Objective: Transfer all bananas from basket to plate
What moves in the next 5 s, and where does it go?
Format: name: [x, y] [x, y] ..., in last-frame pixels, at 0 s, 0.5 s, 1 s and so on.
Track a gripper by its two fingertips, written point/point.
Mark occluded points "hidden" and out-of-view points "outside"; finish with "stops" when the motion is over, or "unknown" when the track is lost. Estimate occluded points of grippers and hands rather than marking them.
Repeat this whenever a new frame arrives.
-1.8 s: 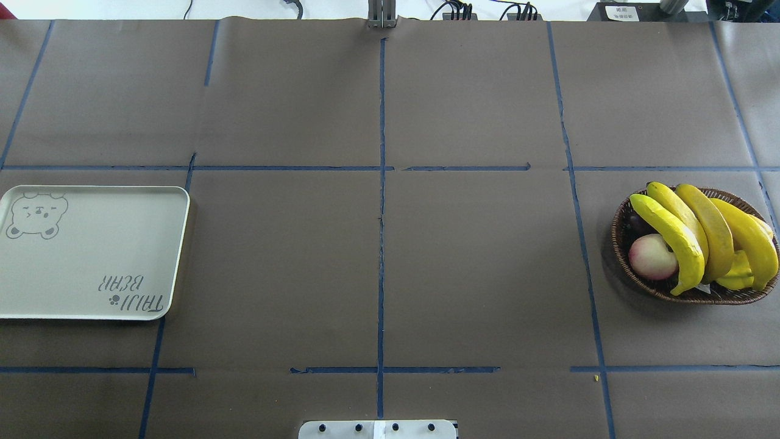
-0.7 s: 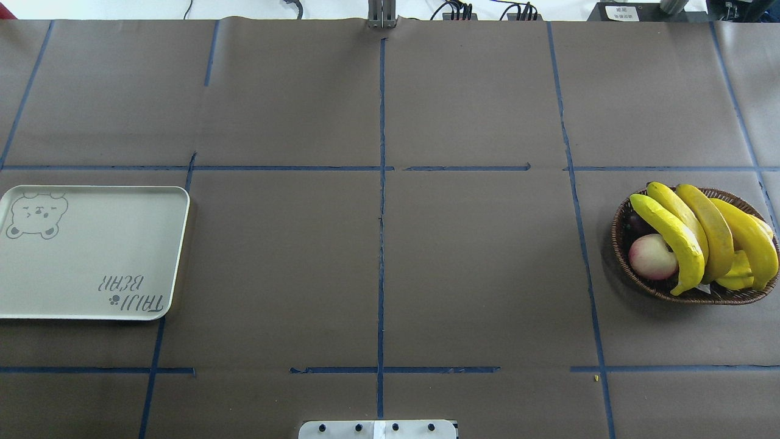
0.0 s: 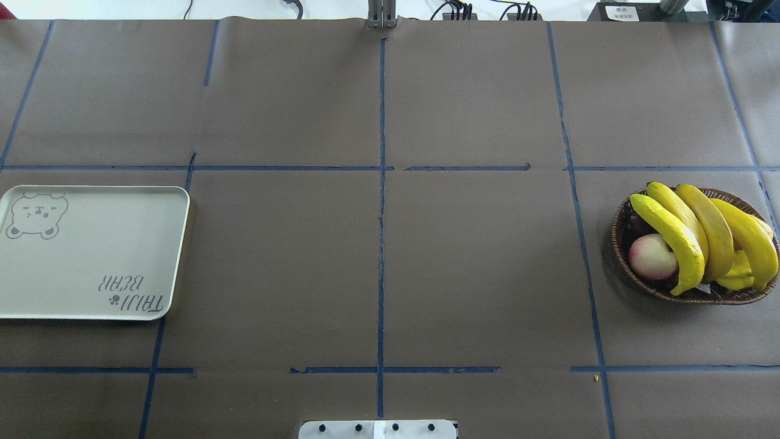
yellow banana: [751, 240] [751, 240] [751, 240] [751, 240] [751, 240] [751, 240] [752, 240] [755, 239] [763, 196] [774, 122] [687, 100]
robot's right gripper: outside outside outside outside [774, 200]/outside [747, 243]/outside [741, 254]/outside [745, 254]/[773, 248] [767, 235]/outside outside [698, 110]/[717, 116]

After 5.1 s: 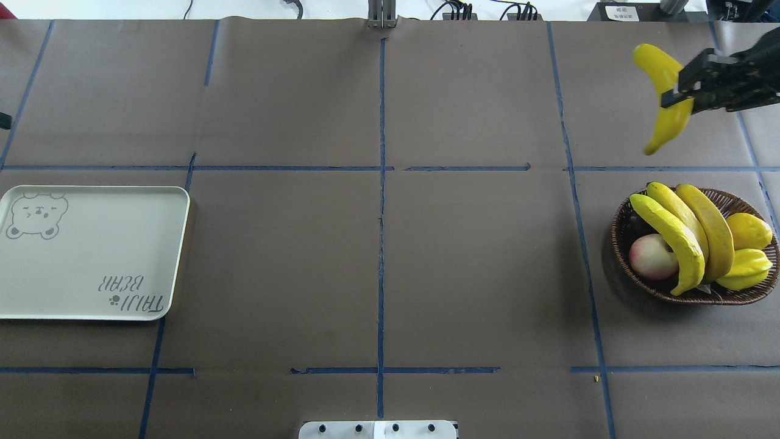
yellow banana: [669, 96] [534, 136] [427, 172] [392, 192] [377, 204] [373, 207] [372, 208] [369, 208] [268, 209] [157, 209] [46, 233]
robot's left gripper: outside/[5, 124] [123, 139]/[160, 119] [262, 154]/[293, 116] [333, 173]/[364, 132] [354, 181]/[387, 142] [367, 190]/[397, 156] [373, 190]/[395, 167] [377, 184]/[390, 170] [352, 165]/[364, 152] [206, 166]/[219, 157] [51, 218]/[67, 214]
robot's right gripper: [660, 105]/[679, 112] [500, 137]/[517, 147] [413, 188]/[430, 197] [380, 213]/[398, 221] [362, 227]/[380, 235] [359, 228]/[378, 235] [358, 226]/[377, 233] [355, 222]/[385, 235] [360, 218]/[403, 237] [410, 193]/[455, 215] [458, 173]/[502, 193]

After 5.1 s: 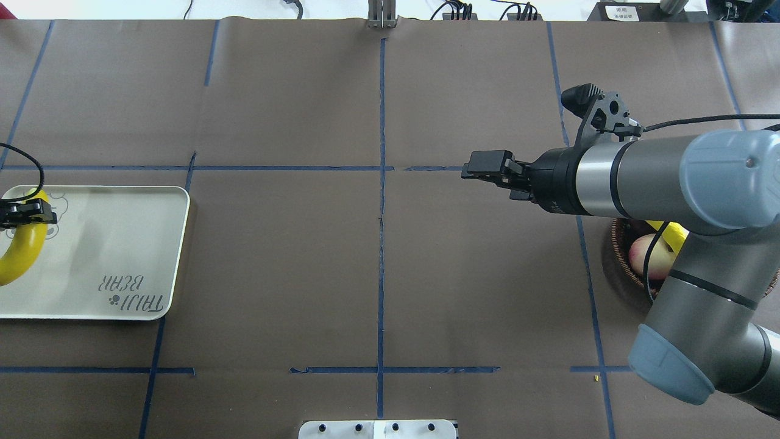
robot's left gripper: [37, 222]/[54, 218] [23, 226]/[41, 222] [18, 223]/[63, 214] [42, 214]/[86, 204] [53, 207]/[96, 196] [59, 205]/[101, 193] [63, 202]/[105, 190] [67, 202]/[109, 188] [70, 201]/[112, 187] stops
robot's right gripper: [463, 172]/[508, 192] [475, 171]/[519, 189] [514, 170]/[558, 184] [613, 200]/[658, 201] [667, 238]/[711, 232] [665, 253]/[708, 246] [660, 264]/[701, 256] [661, 265]/[700, 258] [666, 263]/[692, 258] [676, 259]/[692, 256] [682, 251]/[697, 248]

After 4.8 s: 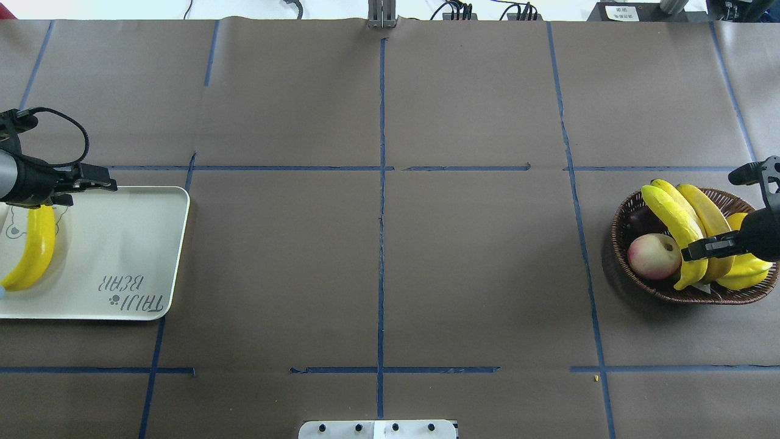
bright yellow banana: [682, 233] [666, 217] [589, 175] [519, 187] [466, 213] [451, 222] [443, 227] [443, 228] [441, 226] [395, 212] [282, 194]
robot's left gripper: [72, 200]/[114, 187] [79, 196]/[120, 182] [149, 170]/[183, 146] [273, 170]/[298, 130] [350, 202]/[380, 162] [389, 197]/[419, 159] [427, 208]/[458, 171] [441, 211]/[463, 187] [443, 206]/[456, 195] [418, 184]/[430, 172] [286, 169]/[297, 159]
robot's right gripper: [681, 255]/[697, 253] [668, 240]/[684, 239] [581, 195]/[594, 200] [508, 210]/[520, 216] [460, 236]/[472, 241] [441, 247]/[454, 251] [437, 252]/[450, 256] [437, 252]/[449, 256] [435, 251]/[453, 256] [437, 246]/[471, 256] [471, 236]/[504, 247]

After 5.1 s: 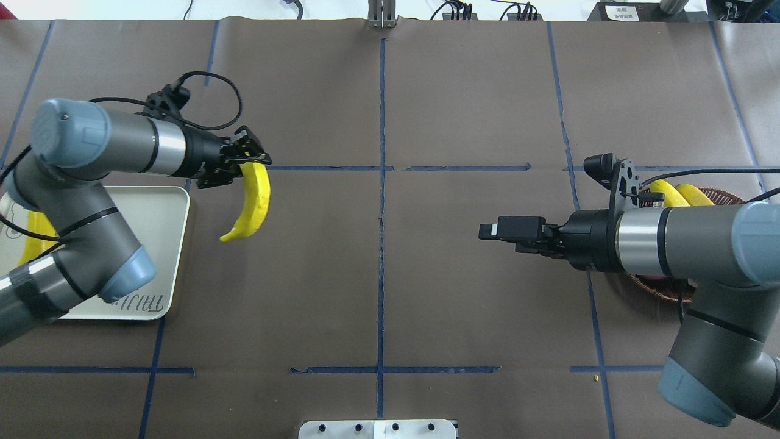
bright yellow banana: [252, 193] [106, 219] [51, 238] [59, 237] [67, 237] [75, 237] stops
dark yellow banana: [712, 229] [712, 229] [712, 229] [712, 229] [712, 229] [712, 229] [712, 229] [712, 229] [714, 229] [724, 222] [745, 202]
robot's left gripper: [257, 171]/[268, 161] [109, 202]/[123, 196] [62, 214]/[78, 209] [50, 214]/[92, 203] [66, 215]/[107, 202] [74, 213]/[114, 200] [80, 211]/[120, 196] stops
robot's right gripper: [481, 230]/[515, 242] [567, 199]/[605, 209] [607, 203]/[647, 209] [629, 215]/[670, 221] [664, 236]/[708, 238] [685, 234]/[729, 237] [703, 247]/[748, 245] [703, 253]/[748, 249] [708, 252]/[738, 249] [721, 243]/[739, 241] [750, 222]/[769, 221]

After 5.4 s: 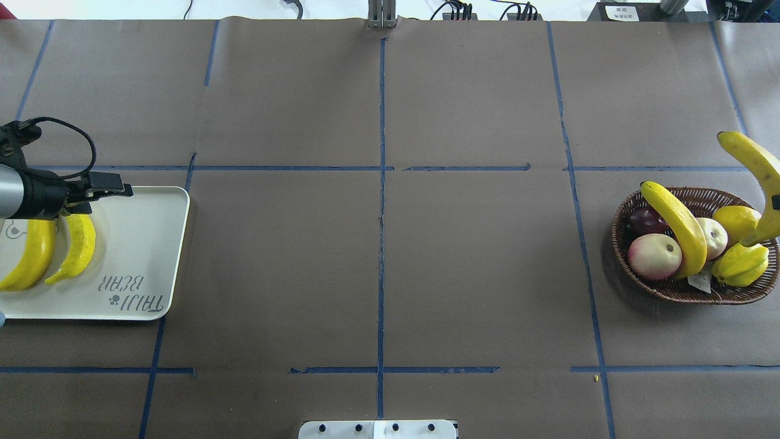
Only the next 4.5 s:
dark yellow banana: [763, 183] [660, 148] [542, 153] [471, 181] [444, 196] [441, 198] [442, 198] [438, 192] [376, 188] [226, 195]
robot's left gripper: [92, 207]/[130, 191] [165, 193]/[198, 170] [267, 176]/[296, 140] [343, 190]/[375, 153] [394, 187]/[426, 149] [419, 180]/[452, 142] [434, 191]/[460, 163] [440, 177]/[453, 163] [397, 169]/[408, 157] [239, 177]/[254, 171]
robot's right gripper: [768, 202]/outside [662, 150]/[675, 156] [533, 167]/[546, 174] [457, 205]/[471, 211] [439, 216]/[453, 220] [436, 218]/[450, 222] [435, 217]/[450, 222] [431, 215]/[461, 225] [449, 211]/[486, 224] [529, 192]/[567, 205]

